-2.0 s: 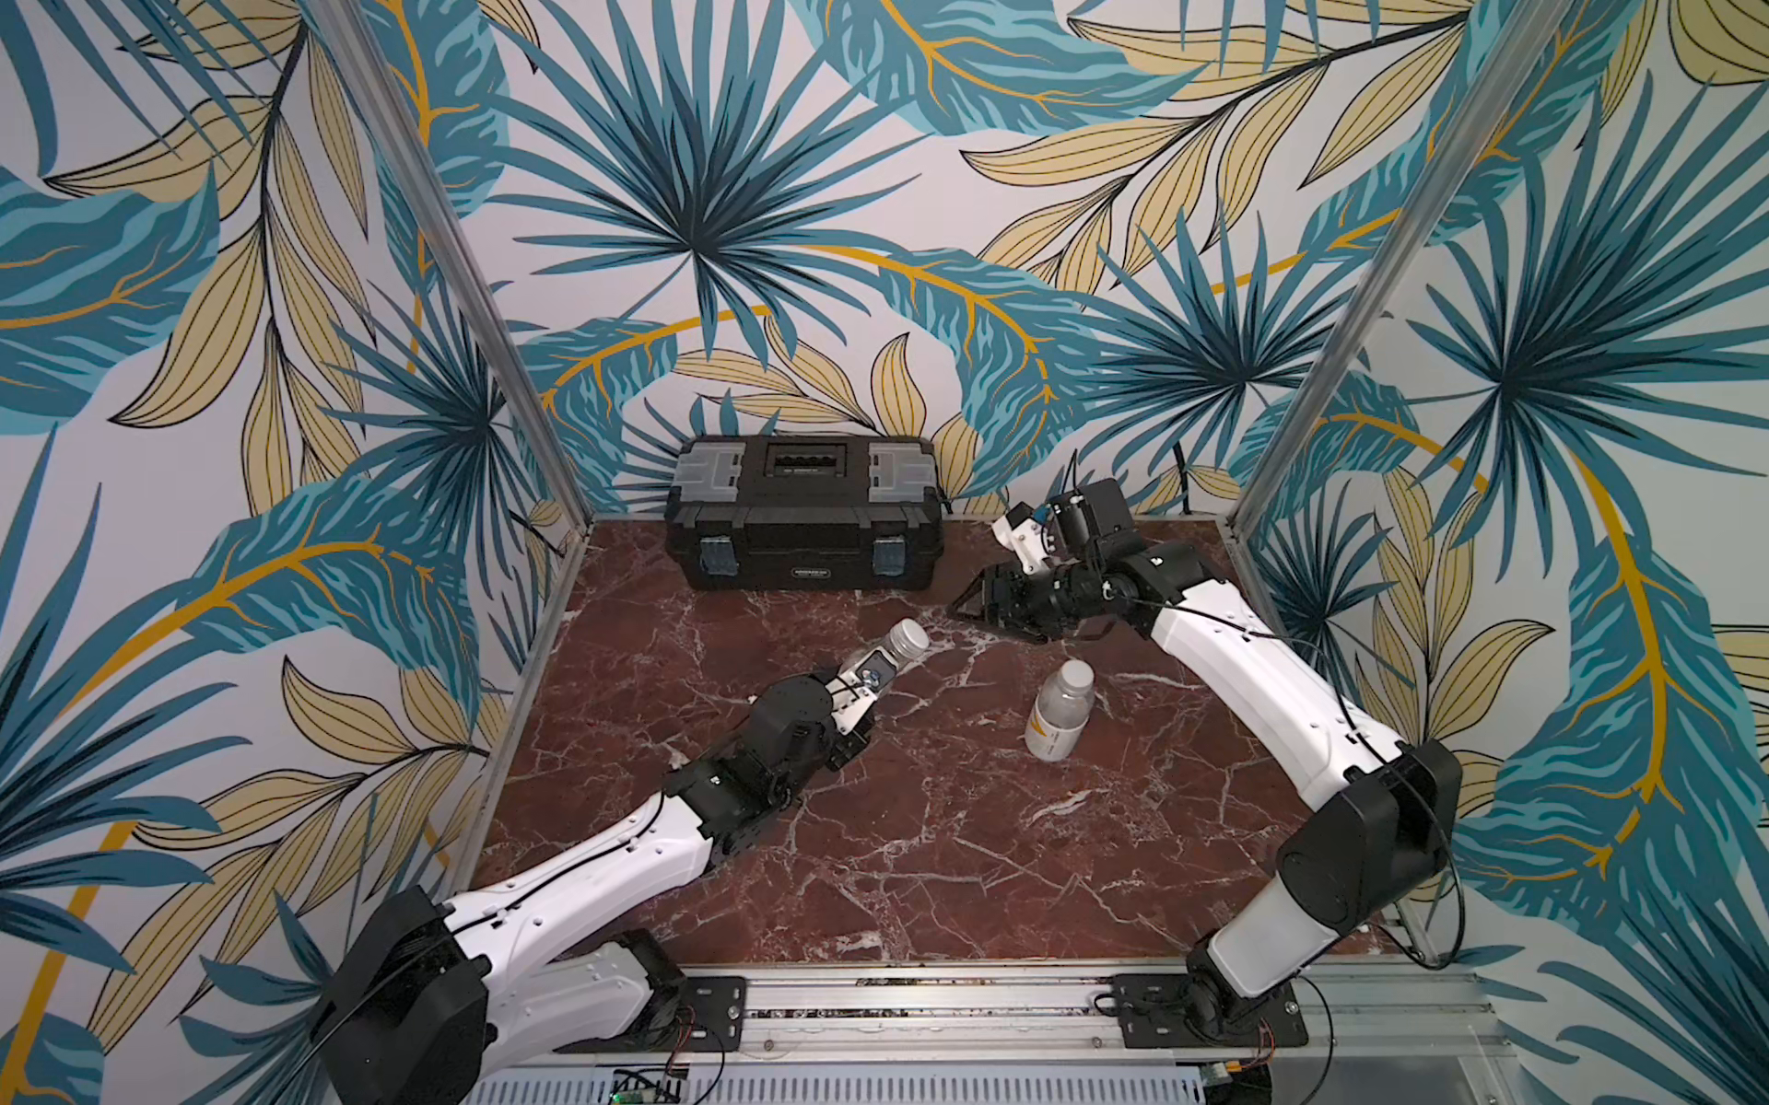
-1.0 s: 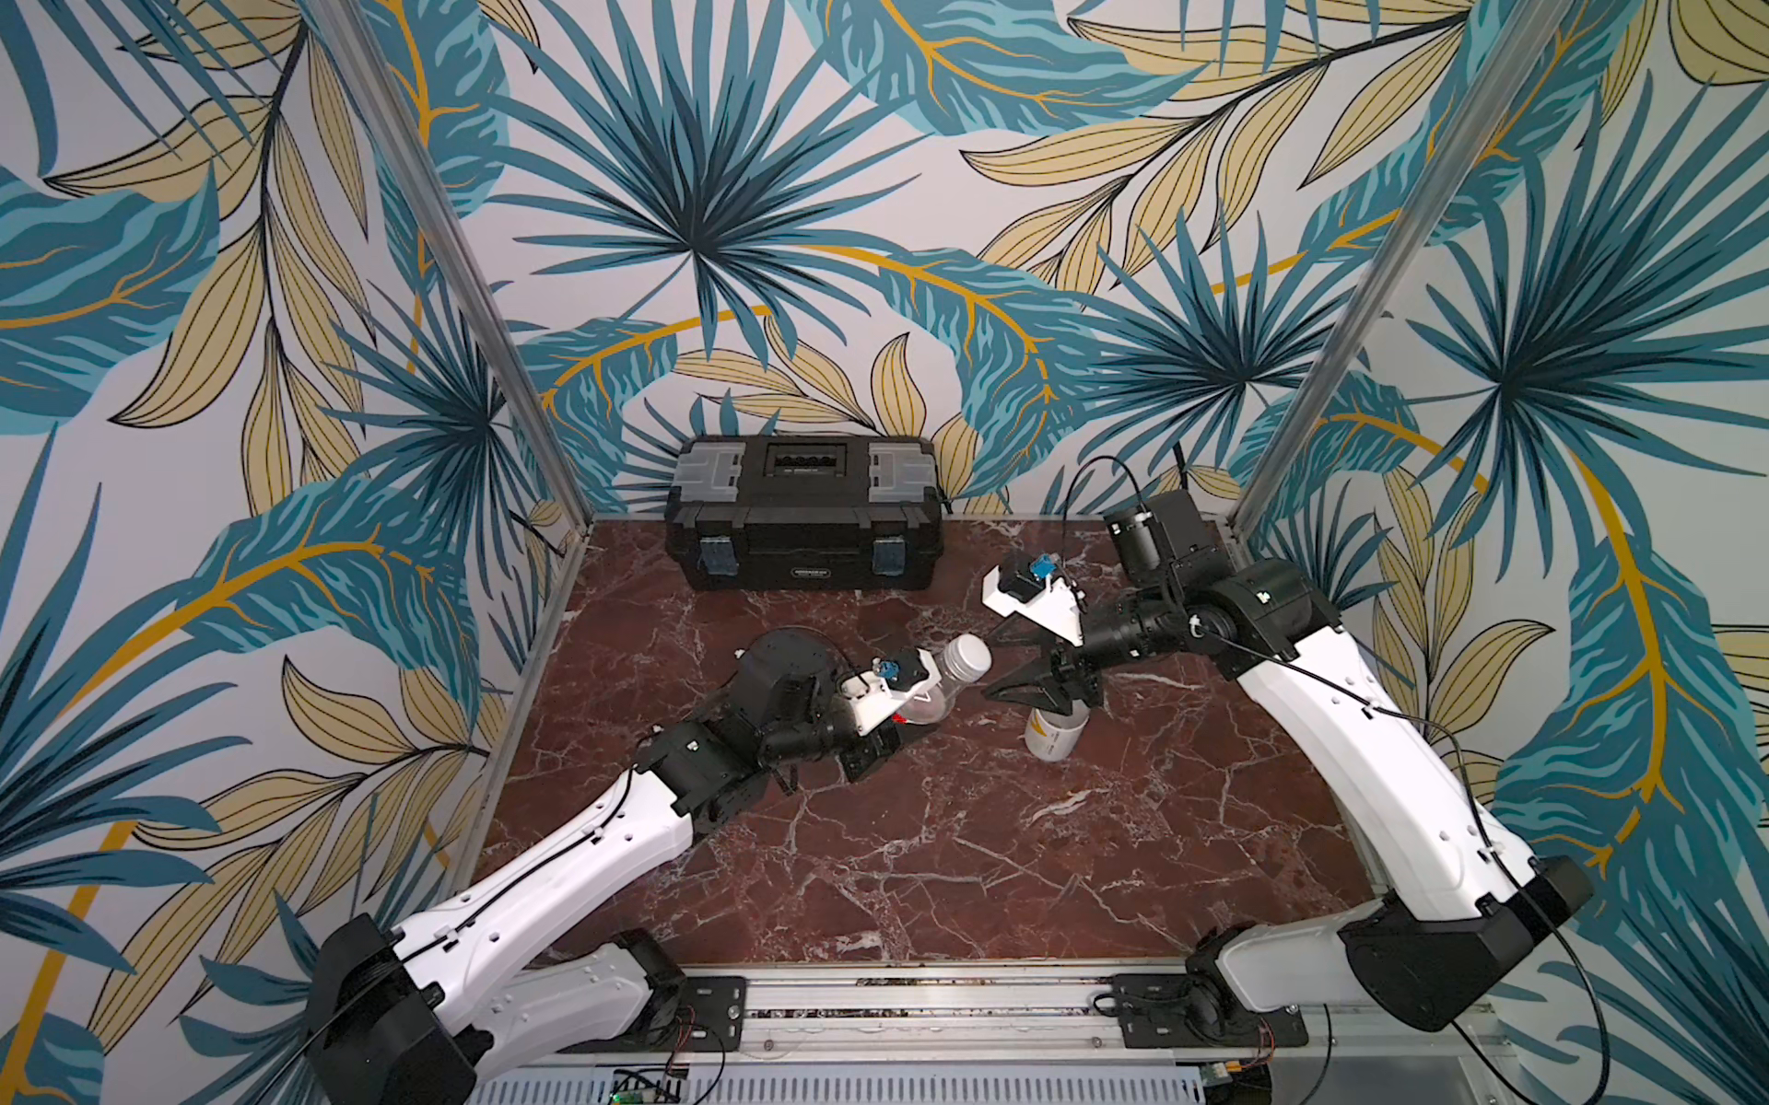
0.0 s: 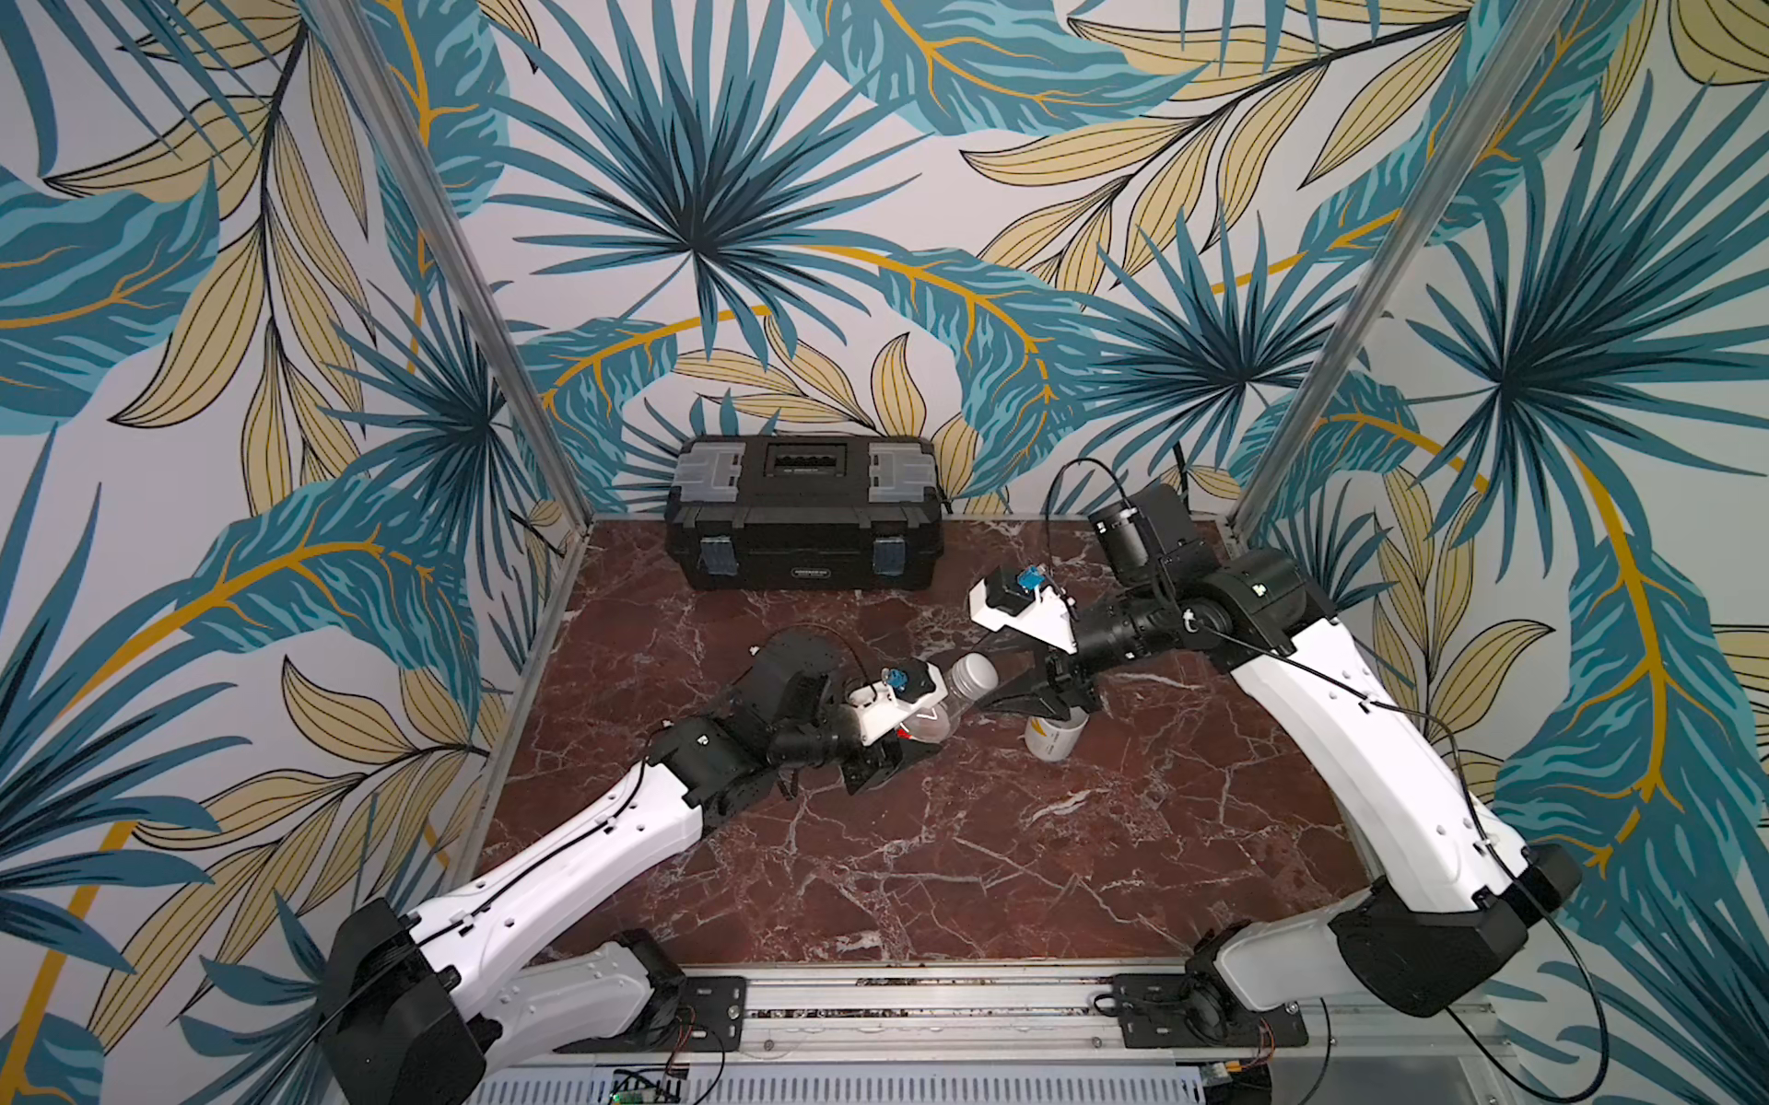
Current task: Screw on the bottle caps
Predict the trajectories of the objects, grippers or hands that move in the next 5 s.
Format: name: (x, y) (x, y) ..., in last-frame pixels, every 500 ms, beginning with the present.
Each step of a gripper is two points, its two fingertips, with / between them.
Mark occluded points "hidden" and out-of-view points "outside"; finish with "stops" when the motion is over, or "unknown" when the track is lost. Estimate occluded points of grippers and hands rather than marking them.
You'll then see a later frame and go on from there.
clear bottle with white cap: (926, 710) (917, 707) (908, 704) (899, 699) (886, 685) (875, 677) (894, 677) (907, 692) (915, 700) (922, 705) (929, 710)
left gripper: (898, 699)/(926, 743) (890, 696)/(918, 739) (883, 693)/(910, 735) (873, 689)/(901, 730) (859, 681)/(887, 719) (847, 674)/(877, 710) (864, 672)/(895, 710) (879, 685)/(907, 725) (887, 691)/(914, 734) (894, 695)/(920, 740) (901, 699)/(926, 746)
right gripper: (992, 660)/(976, 704) (972, 660)/(966, 696) (951, 660)/(956, 687) (931, 657)/(945, 676) (915, 642)/(932, 659) (909, 626)/(928, 645) (939, 601)/(956, 621) (978, 643)/(982, 658) (983, 656)/(984, 676) (978, 658)/(981, 686) (973, 660)/(978, 696)

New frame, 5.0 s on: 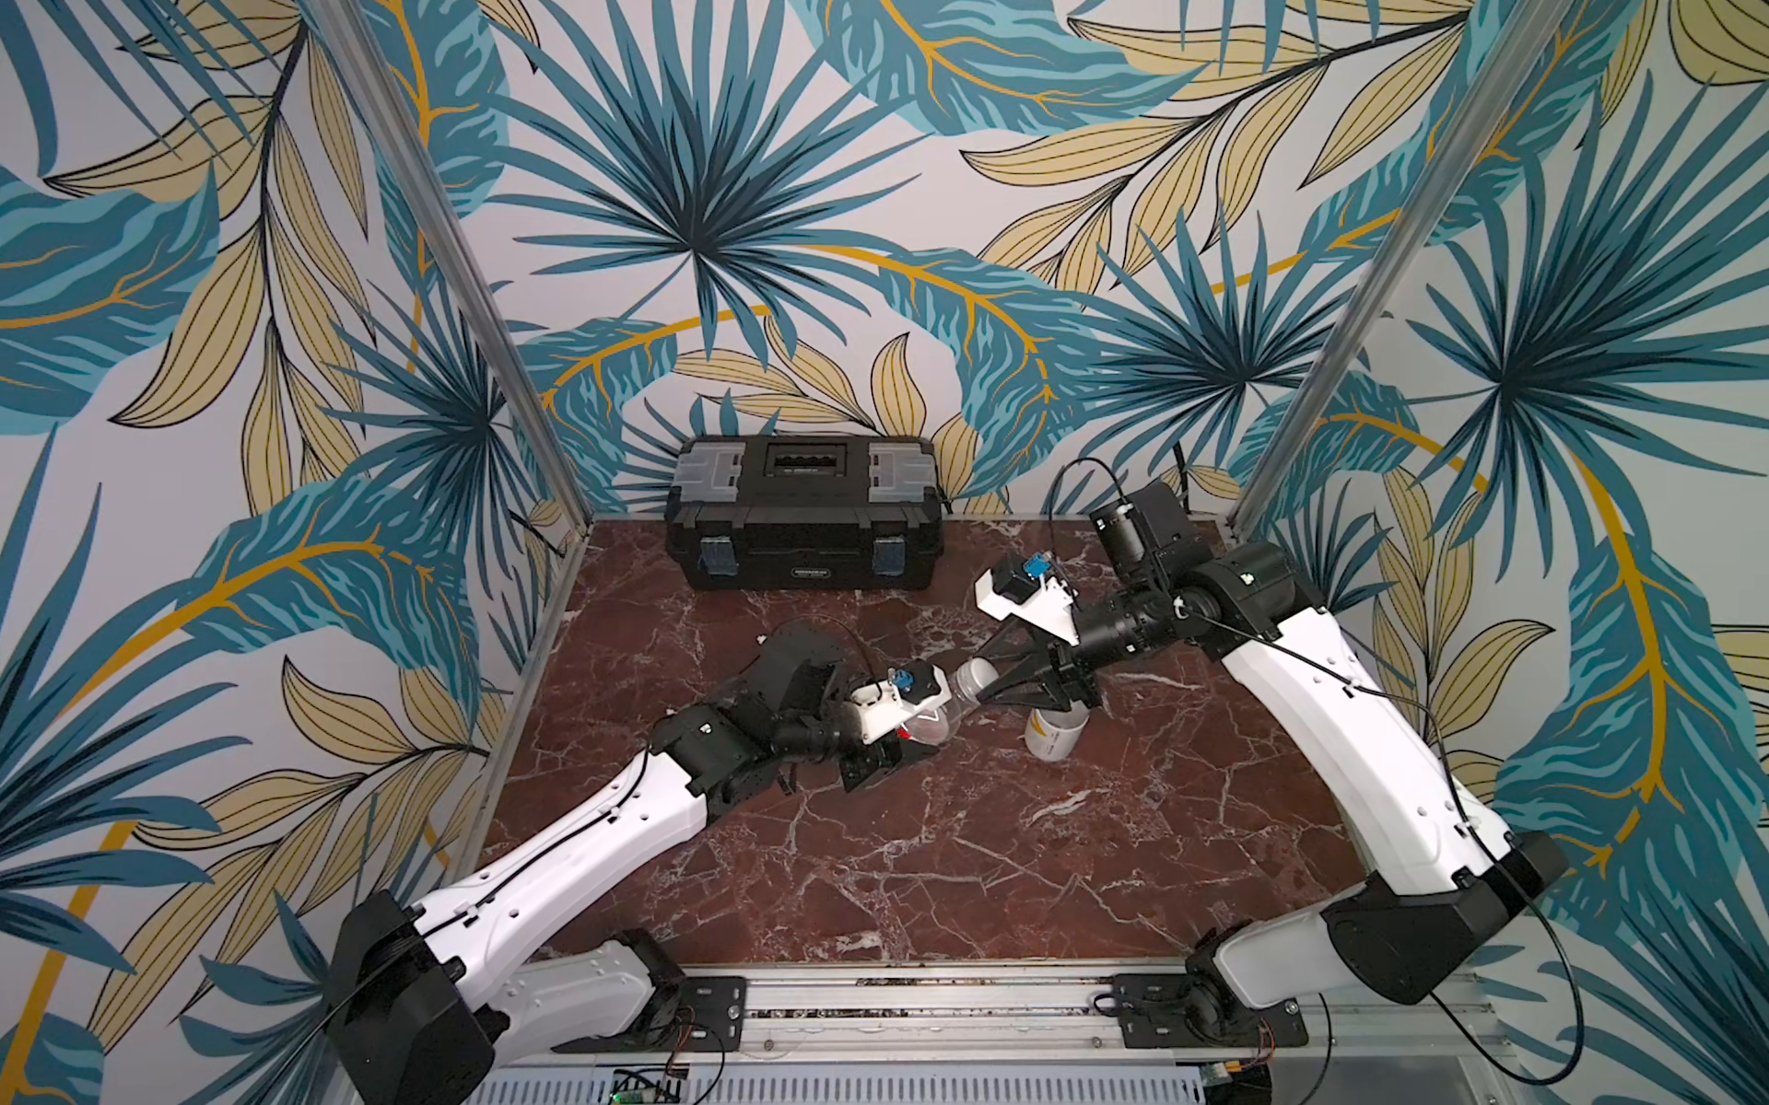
left gripper: (901, 699)/(926, 746) (896, 698)/(922, 746) (890, 696)/(918, 746) (874, 671)/(926, 737) (839, 645)/(900, 703) (791, 630)/(860, 676) (779, 630)/(855, 667) (777, 630)/(854, 664) (763, 623)/(843, 650) (708, 631)/(796, 643) (688, 649)/(779, 657)
right gripper: (973, 660)/(978, 696) (960, 663)/(969, 692) (948, 666)/(959, 688) (943, 660)/(960, 676) (945, 648)/(967, 663) (933, 658)/(963, 672) (936, 660)/(967, 674) (926, 662)/(959, 685) (950, 617)/(981, 648) (1061, 633)/(1125, 640) (1107, 663)/(1191, 656)

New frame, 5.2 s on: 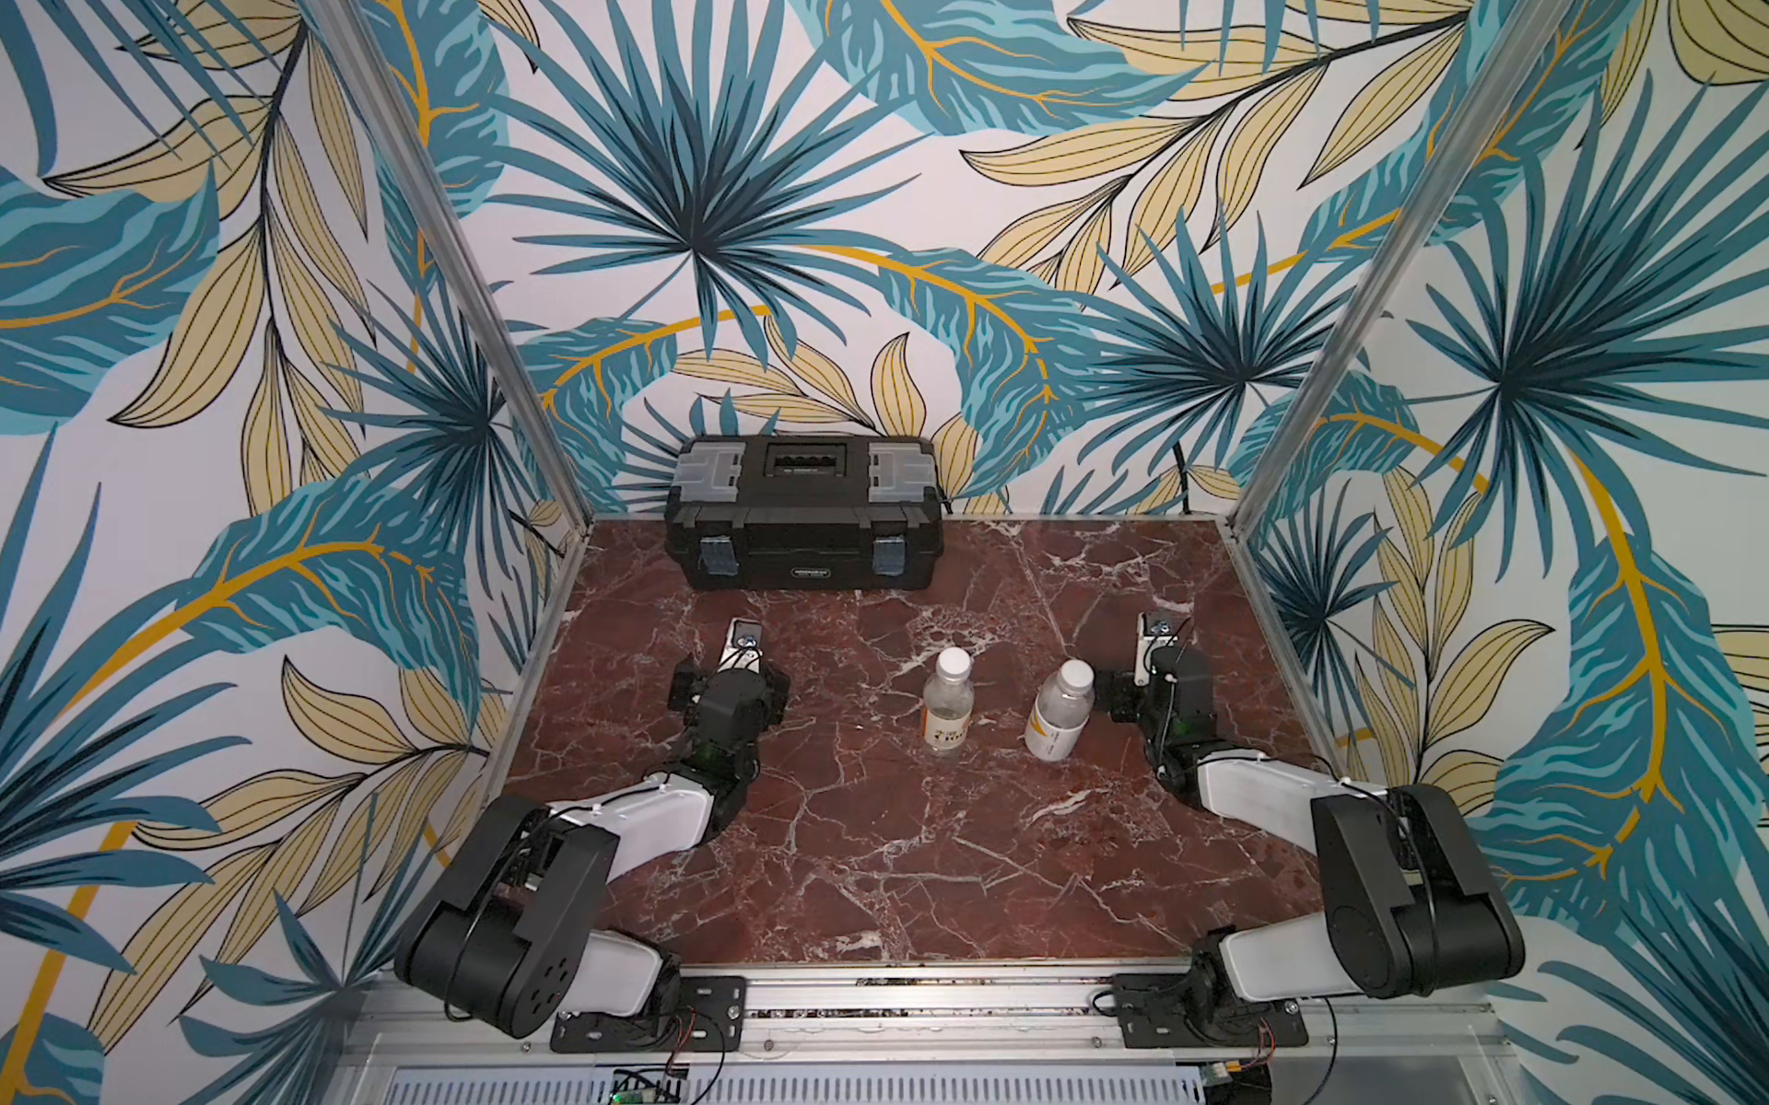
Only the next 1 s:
left gripper: (691, 657)/(782, 669) (650, 649)/(741, 652) (661, 652)/(752, 663)

